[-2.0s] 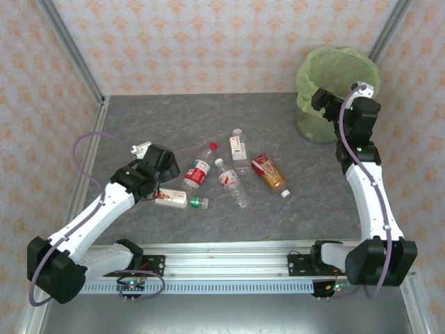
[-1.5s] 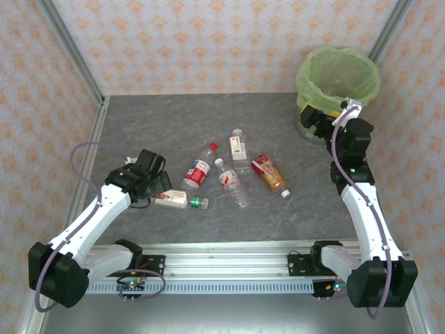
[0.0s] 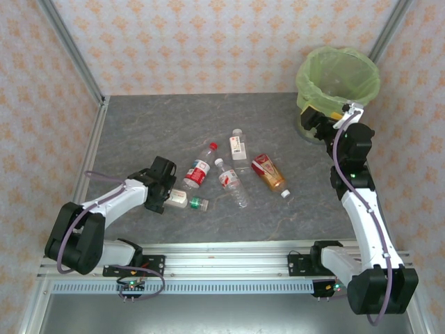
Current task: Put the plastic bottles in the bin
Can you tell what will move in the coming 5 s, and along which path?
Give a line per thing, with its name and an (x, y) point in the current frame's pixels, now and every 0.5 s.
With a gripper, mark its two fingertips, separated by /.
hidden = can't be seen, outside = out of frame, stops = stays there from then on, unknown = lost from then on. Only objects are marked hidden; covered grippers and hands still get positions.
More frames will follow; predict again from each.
clear bottle with green neck band: (179, 199) (178, 199) (173, 182) (187, 163) (212, 147) (223, 142) (224, 142) (226, 143) (232, 146) (246, 141) (268, 120)
robot's left gripper: (160, 204)/(169, 184) (158, 197)/(165, 184) (151, 170)/(160, 160) (170, 144)/(180, 137) (204, 126)/(214, 121) (217, 125)/(226, 121) (219, 125)/(228, 122) (215, 126)/(233, 119) (204, 127)/(222, 119) (179, 130)/(197, 119) (163, 148)/(180, 133)
robot's right gripper: (309, 107)/(332, 114) (309, 109)/(332, 116) (305, 114)/(326, 120) (278, 126)/(299, 127) (236, 147)/(252, 141) (212, 152)/(226, 144) (216, 146)/(224, 142) (217, 146)/(226, 142) (223, 148)/(232, 144) (237, 142)/(249, 139) (254, 130)/(267, 128)

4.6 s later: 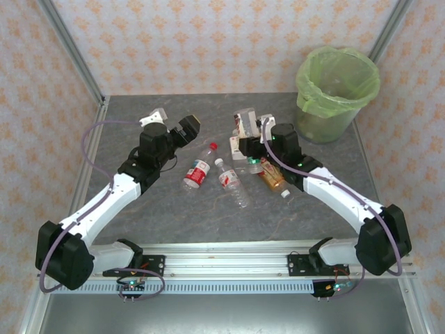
clear bottle with green neck band: (249, 139) (273, 116) (298, 92) (318, 71) (339, 58) (346, 66) (348, 74) (346, 75) hidden (341, 90) hidden
robot's left gripper: (176, 131)/(194, 119) (162, 150)/(179, 134) (158, 156)/(176, 141) (158, 158)/(177, 144) (156, 156)/(175, 142) (155, 158)/(174, 144) (154, 160)/(173, 146) (155, 161)/(175, 147) (156, 162)/(175, 148) (156, 163)/(176, 149) (159, 164)/(180, 152)
robot's right gripper: (241, 139)/(253, 136) (259, 124)/(272, 123) (292, 88)/(306, 90) (313, 65)/(326, 70) (332, 53)/(346, 59) (356, 57)/(369, 65) (343, 74)/(357, 76) (339, 77)/(354, 78) (339, 78)/(357, 79) (338, 77)/(359, 79) (348, 63)/(375, 69)

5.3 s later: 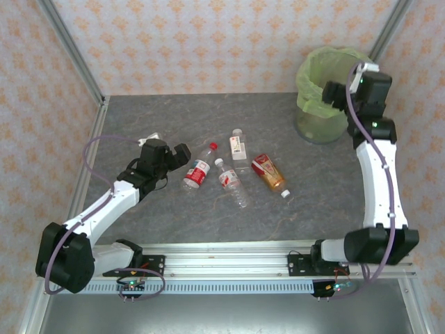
amber bottle with red label: (270, 175) (270, 175) (270, 175) (272, 169) (277, 156) (287, 134) (307, 99) (349, 66) (368, 57) (362, 60) (351, 70)
robot's left gripper: (163, 160)/(184, 150) (169, 157)/(190, 147) (172, 157)/(192, 147) (173, 159)/(193, 148) (173, 159)/(194, 148) (174, 159)/(195, 150) (176, 160)/(197, 151) (176, 160)/(197, 151) (174, 160)/(196, 151) stops
robot's right gripper: (331, 86)/(357, 91) (274, 148)/(296, 141) (261, 176)/(280, 165) (263, 181)/(277, 172) (266, 169)/(278, 162) (279, 131)/(295, 127) (297, 98)/(315, 98) (343, 60)/(361, 66) (362, 54)/(379, 62) (355, 54)/(374, 59) (343, 68)/(362, 71)

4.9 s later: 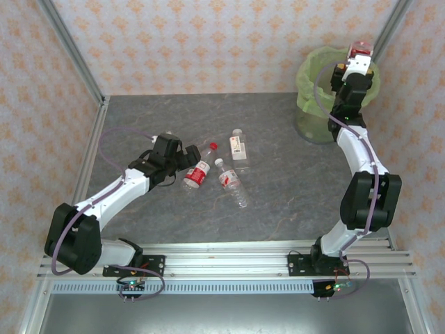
amber bottle with red label: (353, 67) (341, 81) (331, 89) hidden hidden hidden hidden hidden hidden hidden hidden
red-capped water bottle: (199, 169) (199, 169) (199, 169) (199, 169) (200, 169) (201, 169) (202, 167) (202, 166) (202, 160) (203, 151) (227, 152)
robot's left gripper: (173, 163)/(195, 154) (173, 163)/(195, 154) (170, 165)/(193, 159) (176, 171)/(201, 172) (178, 174)/(202, 179) (181, 181)/(203, 187) (189, 182)/(205, 187) (192, 181)/(205, 185) (190, 182)/(202, 186) (194, 170)/(207, 173) (219, 171)/(230, 174)
robot's right gripper: (344, 65)/(363, 69) (346, 66)/(367, 73) (345, 70)/(369, 80) (347, 76)/(376, 89) (334, 100)/(359, 113) (330, 104)/(354, 117) (318, 108)/(341, 118) (284, 119)/(307, 123) (281, 121)/(302, 127) (276, 124)/(290, 138) (251, 123)/(261, 136)

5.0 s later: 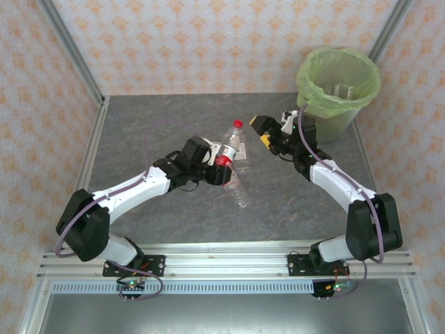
red-capped water bottle: (227, 152) (243, 158) (244, 157) (246, 156) (251, 152) (259, 145) (269, 126) (291, 97) (325, 74) (353, 71) (357, 81)
robot's left gripper: (218, 171)/(230, 174) (232, 174)/(242, 180) (232, 174)/(242, 180) (228, 170)/(247, 180) (207, 159)/(231, 165) (180, 162)/(205, 157) (173, 165)/(198, 158) (171, 167)/(197, 160) stops
robot's right gripper: (252, 123)/(262, 136) (249, 125)/(256, 133) (255, 131)/(255, 131) (258, 130)/(260, 132) (269, 126)/(272, 128) (281, 121)/(284, 123) (296, 104)/(298, 107) (324, 79)/(326, 82) (353, 57)/(356, 61) (402, 65)/(403, 70) (387, 71)/(390, 76)

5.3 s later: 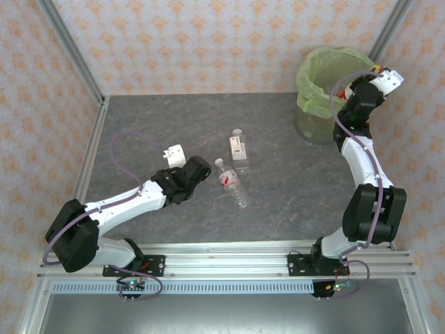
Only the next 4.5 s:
red-capped water bottle: (355, 86) hidden hidden hidden (333, 98) stops
robot's left gripper: (169, 170)/(194, 161) (169, 171)/(194, 163) (177, 169)/(202, 163) (184, 170)/(209, 164) (182, 169)/(205, 161) (177, 174)/(200, 163) (182, 137)/(208, 132) (184, 143)/(209, 144) (186, 149)/(211, 149) (185, 150)/(210, 149)
robot's right gripper: (381, 71)/(385, 75) (357, 71)/(377, 79) (337, 71)/(365, 78) (313, 68)/(341, 72) (260, 109)/(286, 105) (240, 133)/(263, 132) (229, 141)/(252, 142) (225, 146)/(247, 144) (231, 150)/(248, 146) (235, 147)/(249, 144)

